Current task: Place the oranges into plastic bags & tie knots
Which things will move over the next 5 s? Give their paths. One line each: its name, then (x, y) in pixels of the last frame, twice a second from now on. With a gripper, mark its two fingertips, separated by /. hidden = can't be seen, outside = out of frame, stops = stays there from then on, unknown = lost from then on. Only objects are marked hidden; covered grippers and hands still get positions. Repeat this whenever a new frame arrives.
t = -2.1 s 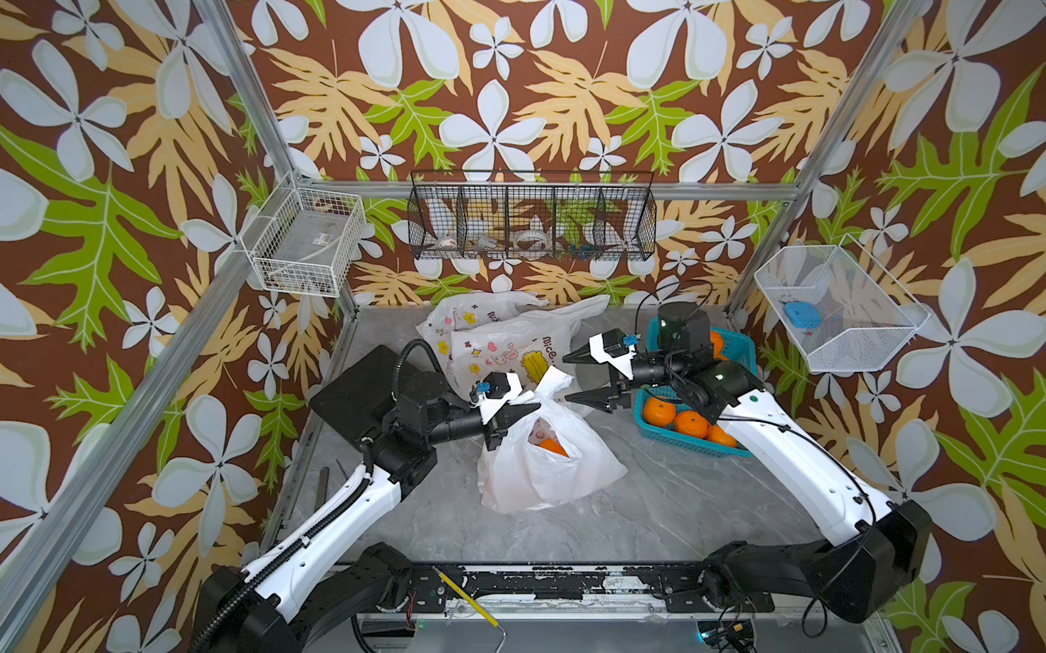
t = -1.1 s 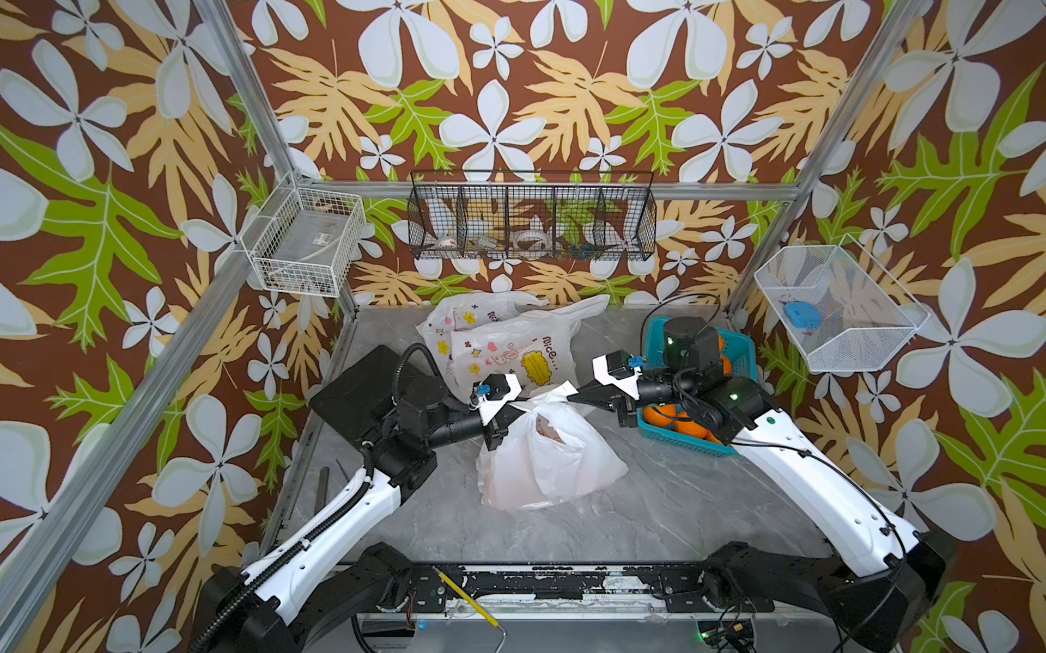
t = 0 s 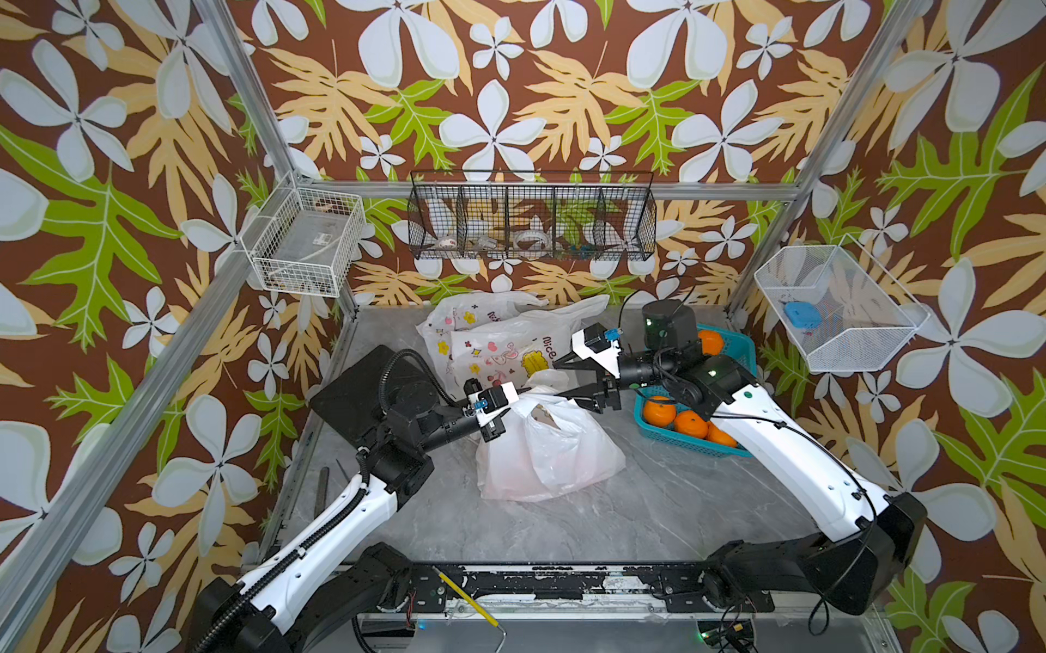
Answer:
robot's right gripper: (554, 397)/(553, 367) (540, 421)/(539, 399) (536, 414)/(536, 405) (546, 396)/(548, 383) (540, 414)/(542, 397) (522, 420)/(525, 400) (535, 384)/(538, 378) (544, 389)/(556, 367) (563, 396)/(575, 357) (559, 391)/(559, 390) (552, 411)/(552, 410)

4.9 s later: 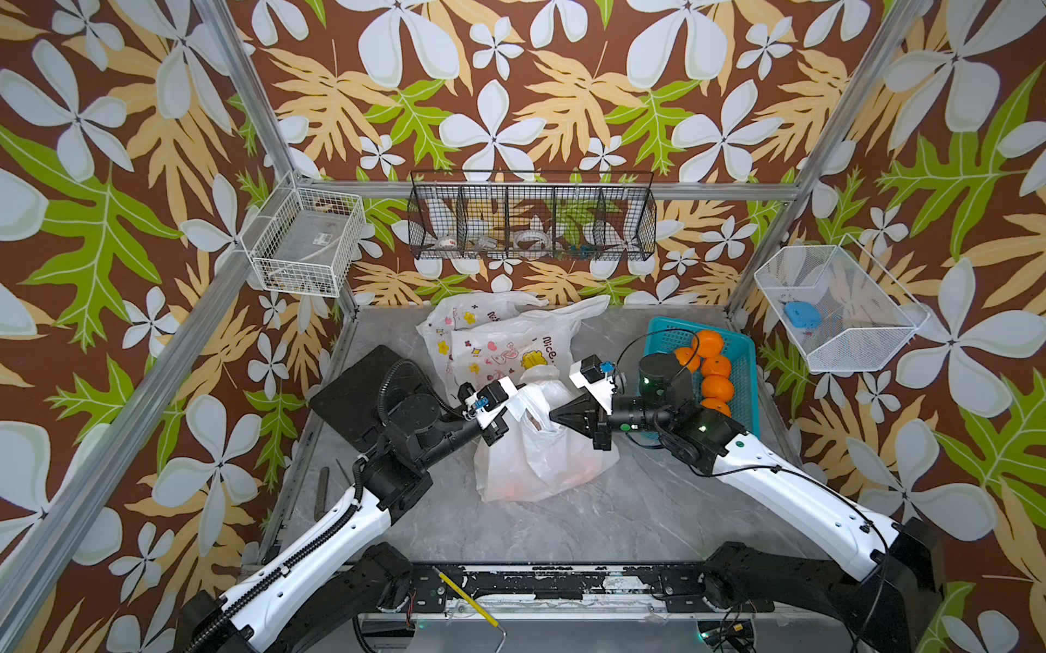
robot's right gripper: (550, 417)/(551, 416) (567, 382)/(577, 354) (538, 409)/(540, 375) (549, 392)/(555, 354) (542, 410)/(545, 372) (528, 410)/(529, 390) (534, 387)/(534, 386) (540, 386)/(541, 385) (535, 397)/(543, 369) (530, 387)/(530, 385) (533, 383)/(534, 382)

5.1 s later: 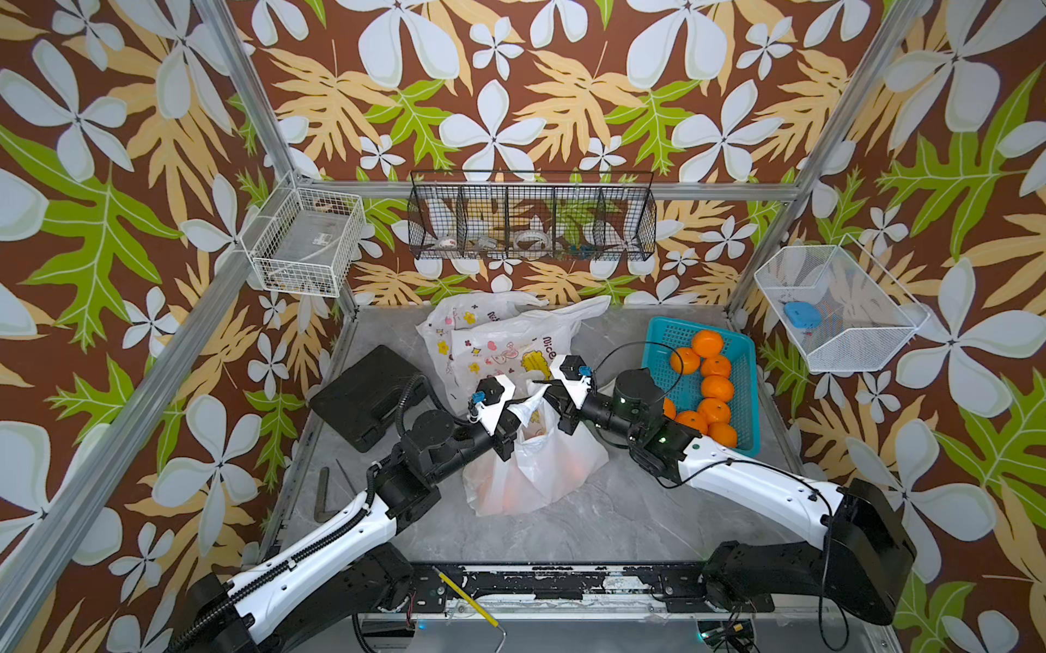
robot's left gripper: (534, 401)/(536, 403) (507, 406)/(528, 431) (498, 371)/(519, 385) (530, 396)/(545, 410) (497, 389)/(518, 407) (528, 369)/(537, 380) (539, 386)/(544, 390) (540, 385)/(542, 387) stops
robot's right gripper: (534, 383)/(534, 382) (536, 375)/(537, 375) (537, 379)/(537, 378) (535, 379)/(535, 379) (538, 385)/(539, 384) (537, 384)/(537, 383) (538, 385)/(538, 384) (538, 383)/(539, 382) (539, 381)/(540, 380) (551, 395)/(567, 375) (561, 422)/(571, 403)

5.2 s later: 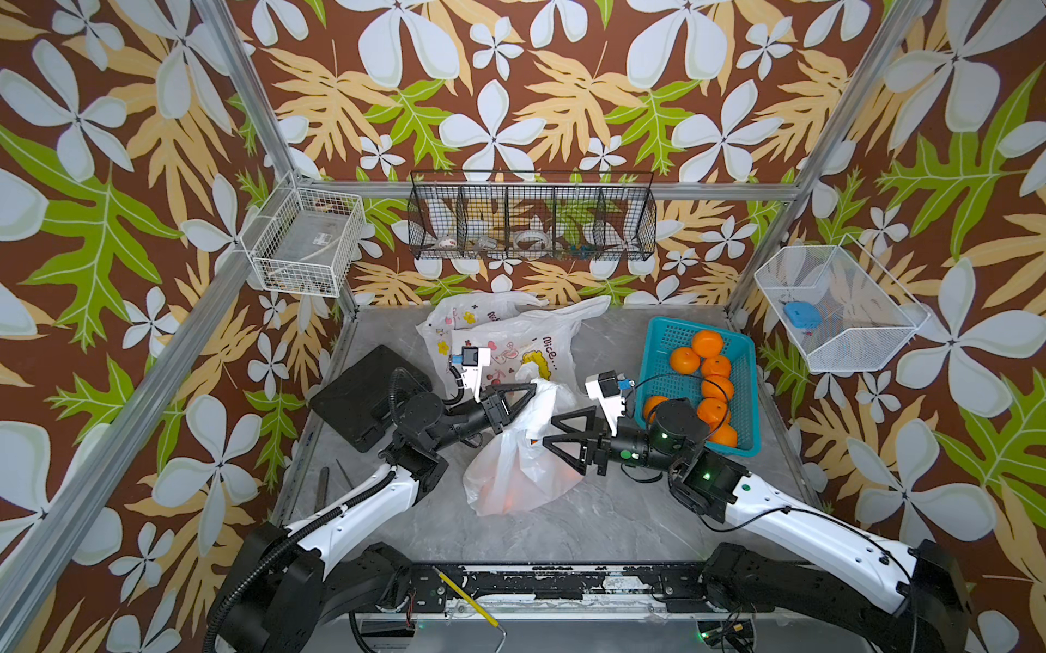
white plastic bag filled with oranges: (529, 455) (529, 455) (529, 455) (533, 454) (537, 453) (541, 451) (542, 451) (539, 453) (539, 455) (539, 459) (484, 453)
robot's left gripper: (536, 386)/(536, 387) (537, 387)/(538, 387) (534, 384)/(534, 384) (504, 372)/(505, 372) (468, 397)/(469, 397) (461, 407)/(463, 407) (458, 407)/(460, 407) (462, 362)/(491, 366) (522, 393)/(553, 406) (530, 412)/(543, 419) (487, 405)/(489, 406)
robot's right gripper: (544, 439)/(552, 420) (533, 439)/(540, 425) (544, 431)/(544, 430) (584, 423)/(585, 423) (605, 425)/(606, 424) (625, 422)/(626, 422) (626, 423)/(627, 423) (618, 411)/(655, 400) (626, 413)/(662, 406) stops

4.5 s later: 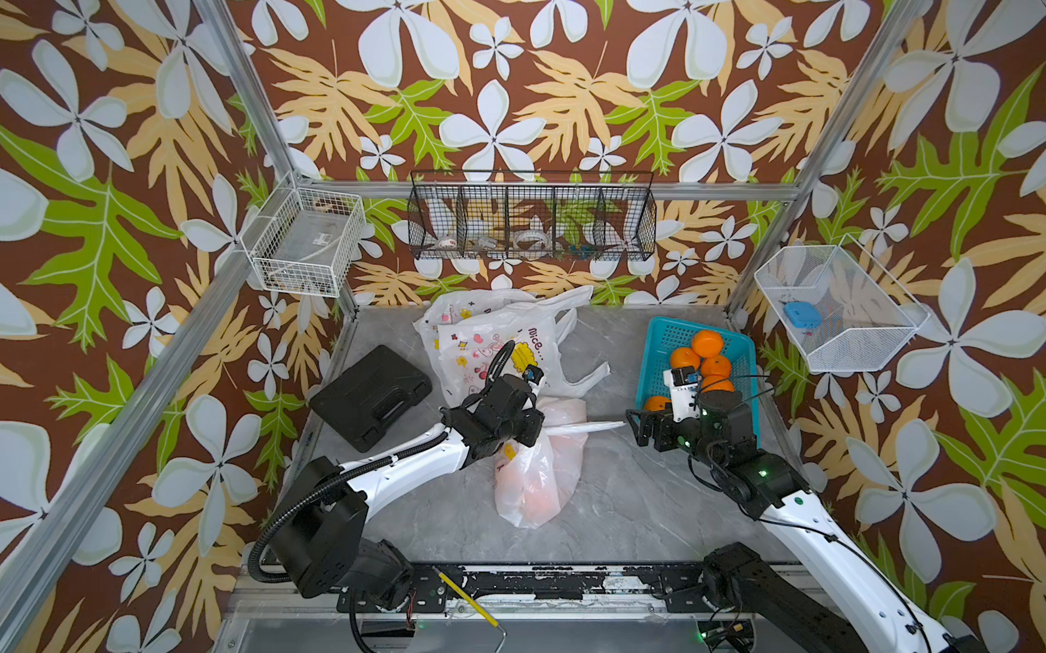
white plastic bag filled with oranges: (539, 459) (484, 453) (415, 454) (396, 454) stops
white printed plastic bag: (508, 361) (510, 365) (510, 366) (510, 366) (510, 366) (510, 367) (510, 368) (511, 372) (513, 378) (518, 391) (523, 400)
orange: (659, 410) (659, 410) hidden hidden hidden (659, 410) (659, 410) (659, 410) (658, 410) (657, 417) (655, 431)
robot's left gripper: (530, 412)/(543, 419) (487, 405)/(489, 406) (391, 406)/(393, 406) (409, 353)/(445, 351) (528, 335)/(559, 338) (546, 342)/(572, 343) (544, 348)/(558, 348) (546, 354)/(548, 354) (533, 352)/(534, 352) stops
robot's right gripper: (627, 413)/(665, 406) (629, 409)/(667, 403) (614, 407)/(648, 401) (615, 400)/(651, 394) (617, 400)/(652, 396) (623, 404)/(659, 400) (626, 408)/(662, 403) (628, 408)/(665, 403) (655, 396)/(691, 397) (632, 415)/(658, 418) (627, 440)/(649, 443)

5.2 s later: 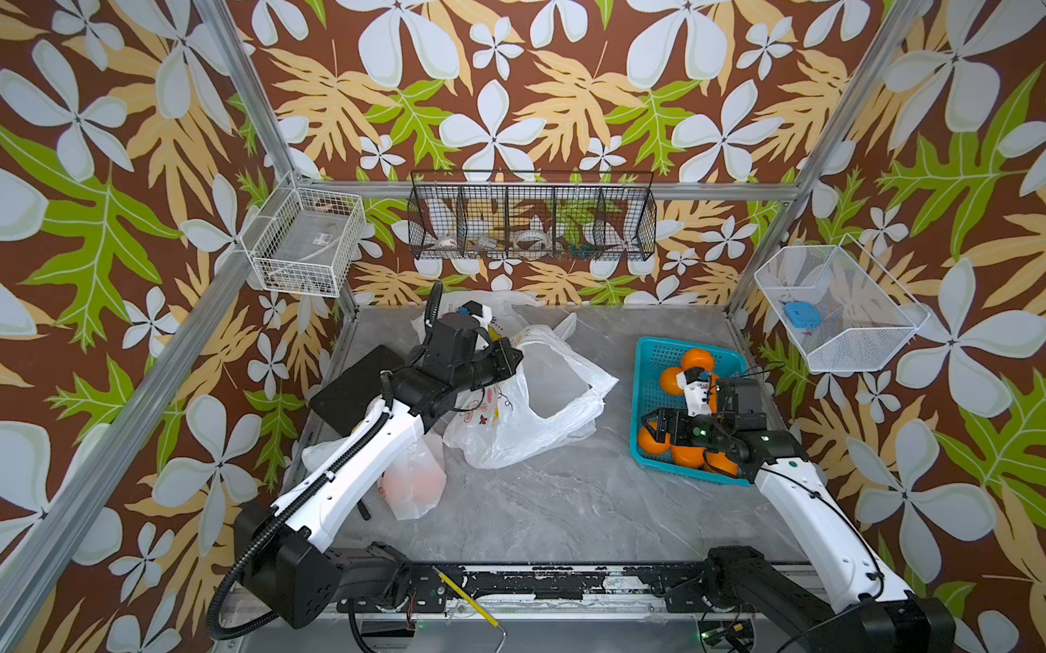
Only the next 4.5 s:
white printed plastic bag: (525, 402) (524, 404) (529, 405) (530, 407) (527, 408) (526, 409) (523, 416) (522, 429) stops
orange: (654, 438) (653, 435) (652, 430) (656, 420) (662, 406) (642, 388) (577, 392) hidden hidden hidden
robot's left gripper: (521, 355)/(522, 355) (520, 356)/(521, 355) (523, 356)/(525, 355) (525, 358)/(526, 358) (527, 359)/(528, 359) (531, 363)/(532, 362) (538, 366)/(539, 365) (539, 379)/(541, 379) (525, 381)/(526, 381) (523, 380)/(524, 379)
robot's right gripper: (642, 420)/(672, 423) (640, 440)/(674, 442) (638, 440)/(667, 441) (639, 427)/(672, 427) (650, 414)/(675, 413) (634, 392)/(655, 385) (561, 398)/(581, 389) (541, 397)/(567, 385) (592, 389)/(623, 376) (662, 415)/(705, 418)

